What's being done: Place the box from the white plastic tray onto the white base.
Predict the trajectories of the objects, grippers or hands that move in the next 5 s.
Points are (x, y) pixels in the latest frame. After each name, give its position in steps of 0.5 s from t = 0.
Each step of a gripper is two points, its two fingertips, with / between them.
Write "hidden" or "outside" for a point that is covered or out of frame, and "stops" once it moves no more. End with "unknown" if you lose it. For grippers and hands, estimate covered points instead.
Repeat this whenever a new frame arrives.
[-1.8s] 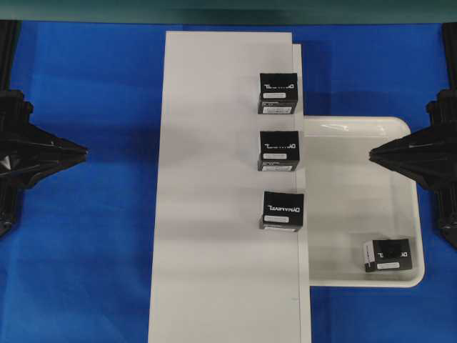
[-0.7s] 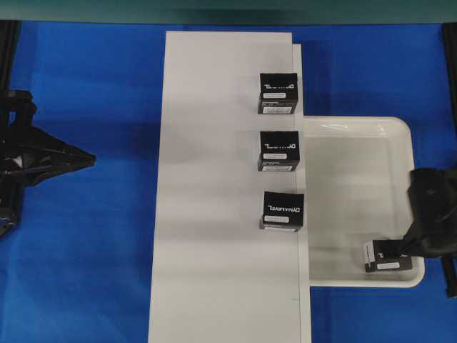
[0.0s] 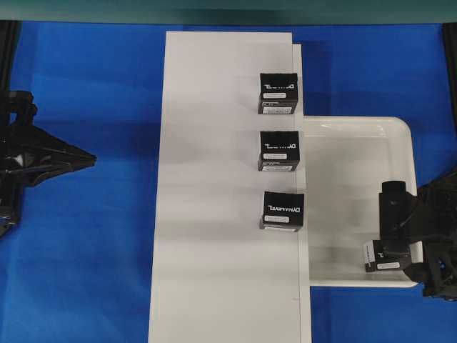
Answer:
black Dynamixel box: (388, 255) (388, 255) (388, 255) hidden hidden hidden hidden hidden hidden hidden (282, 279)
robot's left gripper: (91, 165)/(91, 165) (91, 165)/(91, 165) (91, 165)/(91, 165) (91, 164)/(91, 164) (92, 162)/(92, 162) (89, 162)/(89, 162) (89, 161)/(89, 161) (77, 163)/(77, 163) stops
robot's right gripper: (407, 278)/(403, 234) (403, 281)/(400, 230) (390, 283)/(387, 234) (383, 275)/(381, 246) (392, 271)/(390, 241) (395, 267)/(394, 233) (329, 285)/(332, 249) (281, 298)/(285, 264) (271, 301)/(275, 268) stops

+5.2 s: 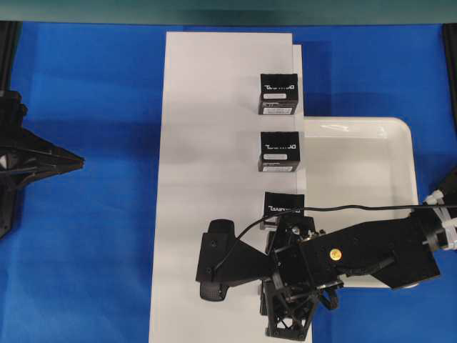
robot's left gripper: (75, 166)/(75, 166) (76, 167)/(76, 167) (75, 171)/(75, 171) (78, 172)/(78, 172) (73, 169)/(73, 169) (66, 166)/(66, 166) (66, 168)/(66, 168) (66, 168)/(66, 168) (66, 168)/(66, 168) (58, 160)/(58, 160) (56, 160)/(56, 160)
robot's right gripper: (272, 302)/(274, 269) (273, 310)/(276, 255) (270, 302)/(272, 240) (308, 275)/(306, 213) (359, 237)/(351, 175) (395, 200)/(392, 145) (418, 190)/(417, 138) stops

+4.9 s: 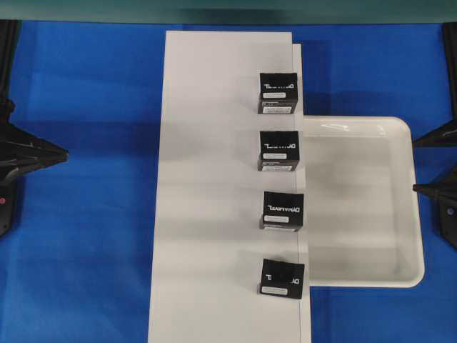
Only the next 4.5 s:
robot's left gripper: (56, 158)/(56, 158) (59, 161)/(59, 161) (60, 162)/(60, 162) (50, 163)/(50, 163) (43, 159)/(43, 159) (42, 159)/(42, 159) (42, 159)/(42, 159) (48, 160)/(48, 160) (58, 164)/(58, 164) (58, 164)/(58, 164)

